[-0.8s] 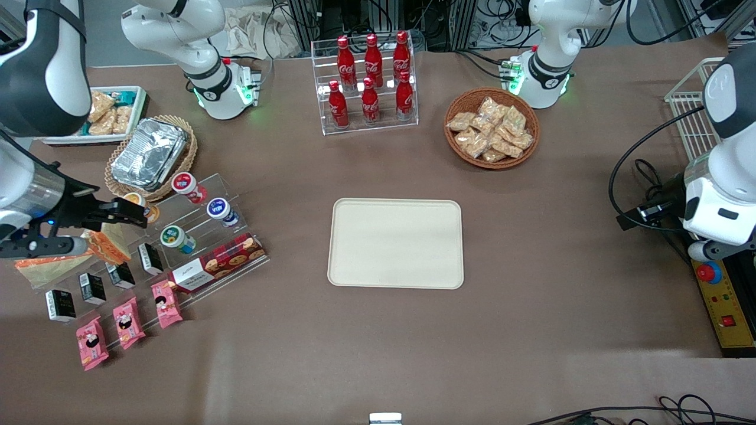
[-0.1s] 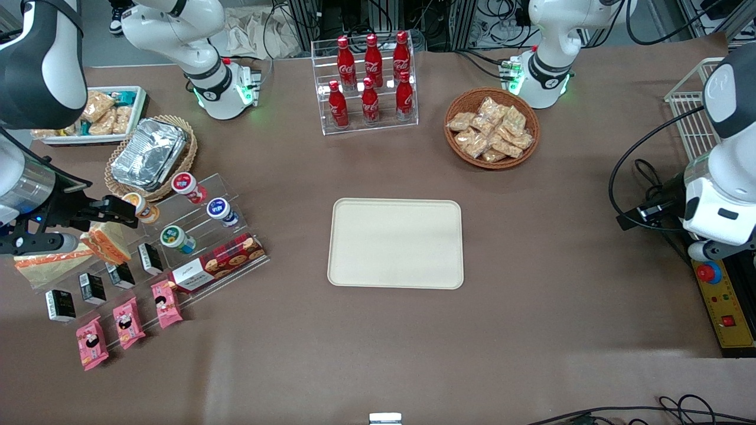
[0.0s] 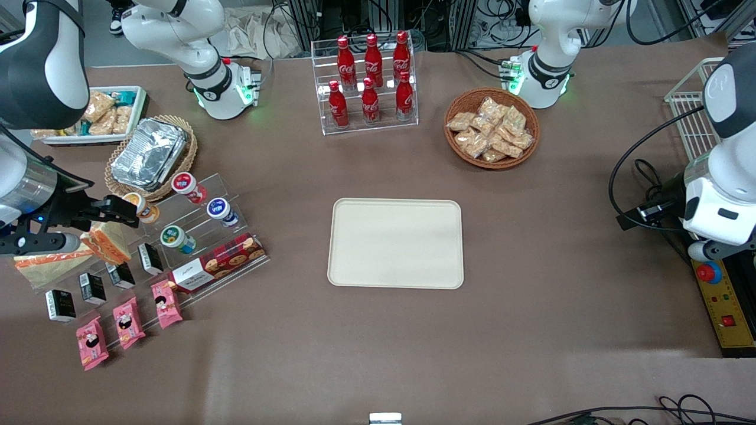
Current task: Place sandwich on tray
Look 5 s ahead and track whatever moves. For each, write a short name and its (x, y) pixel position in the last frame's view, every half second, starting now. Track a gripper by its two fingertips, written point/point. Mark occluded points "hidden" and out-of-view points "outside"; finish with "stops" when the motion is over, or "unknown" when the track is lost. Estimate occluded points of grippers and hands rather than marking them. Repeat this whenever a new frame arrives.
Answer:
gripper: (92, 227)/(135, 224) (75, 217)/(118, 217) (42, 204)/(83, 209) (20, 200)/(58, 213) (1, 213)/(24, 239) (7, 237)/(18, 266) (17, 243)/(26, 272) (26, 248)/(34, 276) (33, 257)/(38, 272) (15, 261)/(18, 267) (10, 259)/(13, 264)

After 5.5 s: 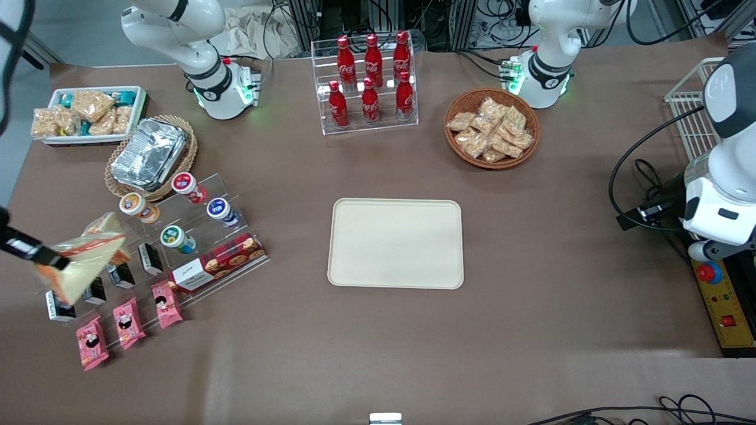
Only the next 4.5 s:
wrapped triangular sandwich: (79, 263) (188, 248) (273, 253) (357, 260) (374, 260) (380, 259) (385, 258) stops
gripper: (62, 262)/(68, 265) (172, 247)/(178, 249) (266, 243)/(274, 241) (349, 251)/(355, 246) (379, 249)/(383, 244) (384, 253)/(386, 247) (385, 255)/(387, 249) (377, 266)/(390, 240) (322, 277)/(351, 249) (194, 270)/(235, 249)

